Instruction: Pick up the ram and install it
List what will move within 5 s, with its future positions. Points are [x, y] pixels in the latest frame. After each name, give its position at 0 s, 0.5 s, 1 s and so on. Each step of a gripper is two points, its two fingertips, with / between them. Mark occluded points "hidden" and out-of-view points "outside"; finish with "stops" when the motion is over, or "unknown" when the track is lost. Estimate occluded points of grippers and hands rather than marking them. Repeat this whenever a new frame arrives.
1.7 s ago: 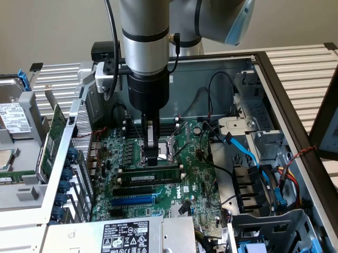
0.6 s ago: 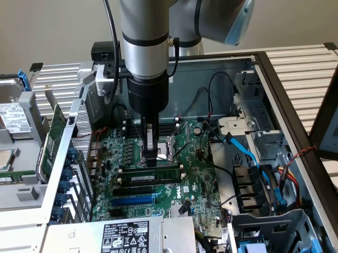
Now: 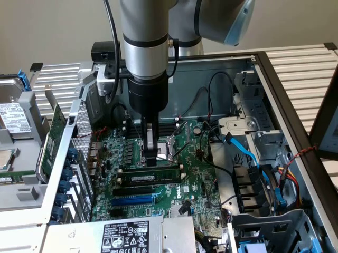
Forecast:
black two-finger gripper: [152, 167]/[151, 164] [152, 168]/[151, 166] [152, 169]/[152, 167] [152, 170]/[152, 168] [152, 171]/[152, 169] stops

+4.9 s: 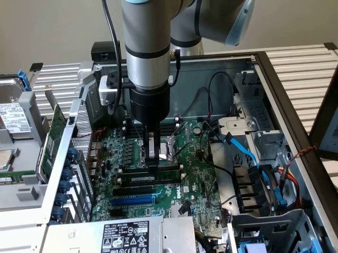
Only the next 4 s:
black two-finger gripper: [153, 174]/[152, 172] [153, 174]/[152, 172] [153, 174]/[152, 172] [153, 174]/[152, 172] [153, 175]/[152, 172] [153, 175]/[152, 173] [153, 174]/[152, 172] [152, 172]/[152, 169] [152, 166]/[152, 163]

